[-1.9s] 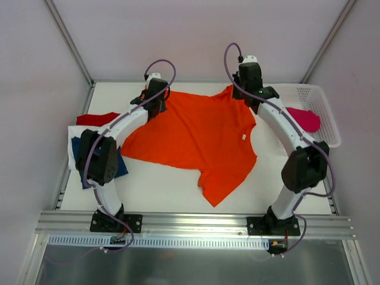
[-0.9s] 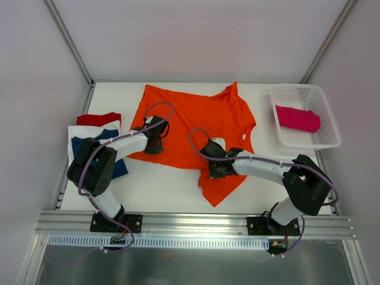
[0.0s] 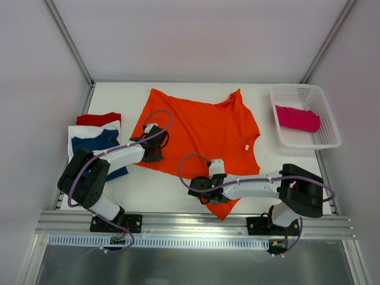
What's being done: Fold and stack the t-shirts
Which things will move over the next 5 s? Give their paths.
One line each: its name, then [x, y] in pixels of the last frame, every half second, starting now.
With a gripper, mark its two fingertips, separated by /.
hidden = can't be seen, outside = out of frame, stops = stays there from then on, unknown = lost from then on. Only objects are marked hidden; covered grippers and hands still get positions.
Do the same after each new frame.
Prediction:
orange t-shirt: [202, 144] [204, 152] [204, 159] stops
robot's left gripper: [156, 159]/[157, 159] [159, 173]/[159, 173] [162, 186]/[163, 186] [166, 167]/[166, 167] [153, 126]/[171, 124] [154, 126]/[170, 125] [145, 127]/[158, 124] [151, 132]/[159, 130] [142, 133]/[149, 132] [134, 126]/[140, 125] [140, 139]/[145, 138]
robot's right gripper: [220, 193]/[220, 193] [233, 200]/[233, 200] [240, 206]/[240, 206] [219, 189]/[231, 189] [252, 133]/[261, 135] [236, 112]/[243, 114] [235, 109]/[242, 111] [238, 120]/[238, 120] [239, 123]/[239, 123] stops

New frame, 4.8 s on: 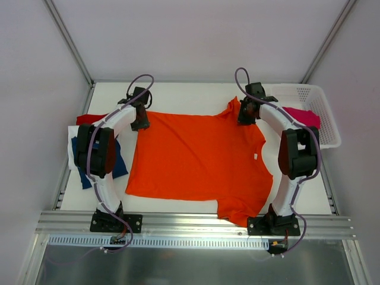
robot's left gripper: [139, 130]/[144, 128] [142, 144]/[145, 143] [140, 153]/[143, 153] [132, 148]/[135, 148] [139, 113]/[158, 108] [144, 117]/[161, 113] [141, 113]/[159, 109] [141, 114]/[158, 110] [144, 111]/[154, 108] [148, 111]/[148, 111] [146, 116]/[146, 115]
robot's right gripper: [239, 124]/[239, 124] [239, 127]/[239, 127] [241, 126]/[241, 126] [242, 129]/[242, 129] [236, 106]/[239, 106] [237, 100]/[248, 102] [237, 102]/[248, 105] [232, 102]/[241, 106] [233, 103]/[234, 103] [235, 109]/[235, 109] [241, 107]/[241, 107]

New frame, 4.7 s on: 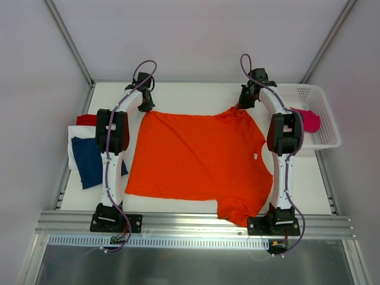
orange t-shirt: [204, 162] [204, 163] [204, 165] [204, 167] [204, 169] stops
robot's left gripper: [147, 111]/[148, 111] [144, 119]/[145, 119] [143, 122]/[144, 122] [140, 128]/[141, 128] [139, 131]/[139, 131] [139, 133]/[139, 133] [128, 138]/[146, 135] [134, 124]/[151, 121] [143, 130]/[157, 128] [144, 133]/[157, 131] [144, 134]/[157, 133]
robot's right gripper: [237, 108]/[237, 108] [241, 112]/[241, 112] [243, 118]/[243, 118] [245, 127]/[245, 127] [248, 134]/[248, 134] [248, 144]/[248, 144] [246, 153]/[254, 153] [247, 143]/[252, 143] [233, 137]/[234, 137] [231, 149]/[231, 149] [235, 161]/[235, 161]

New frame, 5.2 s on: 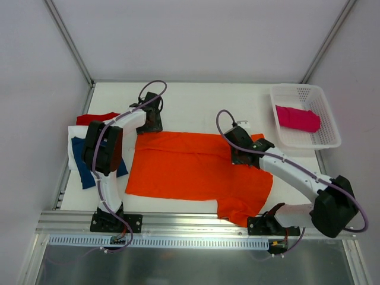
orange t-shirt: [204, 170] [204, 171] [204, 171] [204, 171] [204, 171] [204, 171] [205, 168] [205, 158] [204, 151] stops
robot's left gripper: [144, 133]/[157, 131] [143, 135]/[156, 133] [143, 135]/[156, 134] [143, 136]/[155, 134] [143, 135]/[155, 134] [143, 134]/[155, 133] [144, 134]/[155, 133] [141, 127]/[152, 125] [138, 123]/[149, 120] [131, 98]/[149, 93] [133, 150]/[150, 147]
robot's right gripper: [238, 158]/[238, 158] [233, 146]/[233, 146] [233, 161]/[233, 161] [230, 167]/[230, 167] [227, 167]/[227, 167] [239, 148]/[239, 148] [240, 142]/[240, 142] [236, 130]/[236, 130] [238, 124]/[238, 124] [243, 104]/[249, 104] [243, 148]/[253, 149]

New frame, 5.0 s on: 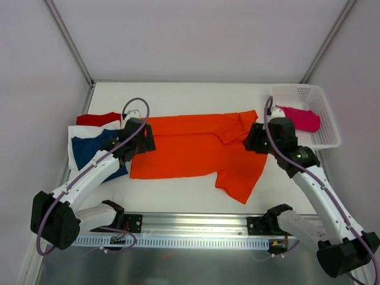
robot's left gripper: [133, 146]/[151, 143] [133, 164]/[149, 162] [133, 172]/[149, 170] [128, 174]/[144, 171] [130, 173]/[145, 171] [138, 173]/[142, 173] [138, 174]/[139, 174] [126, 174]/[143, 173] [127, 174]/[144, 174] [129, 176]/[145, 175] [133, 179]/[147, 177]
robot's right gripper: [244, 142]/[255, 143] [238, 174]/[250, 175] [243, 186]/[255, 188] [245, 191]/[257, 193] [244, 192]/[255, 193] [248, 192]/[248, 192] [249, 183]/[249, 183] [250, 178]/[250, 178] [251, 178]/[251, 178] [254, 178]/[254, 178] [258, 180]/[258, 180]

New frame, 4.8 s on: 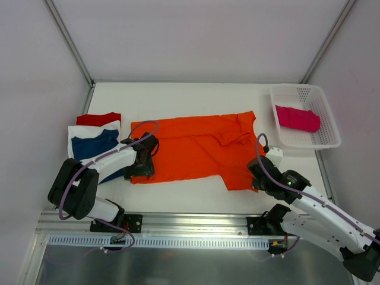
orange t-shirt: [201, 150] [201, 150] [200, 148] [200, 147] [200, 142] [200, 137] stops
robot's left gripper: [131, 179]/[147, 176] [143, 176]/[144, 176] [143, 173]/[144, 173] [145, 163]/[145, 163] [145, 150]/[145, 150] [145, 144]/[146, 144] [142, 134]/[143, 134] [131, 128]/[151, 127] [154, 143]/[154, 143] [154, 148]/[155, 148] [150, 141]/[151, 141]
robot's right gripper: [257, 179]/[257, 179] [257, 180]/[257, 180] [253, 170]/[253, 170] [252, 166]/[252, 166] [257, 148]/[257, 148] [252, 126]/[252, 126] [252, 120]/[252, 120] [243, 118]/[256, 119] [233, 129]/[233, 129] [227, 143]/[227, 143] [229, 138]/[229, 138]

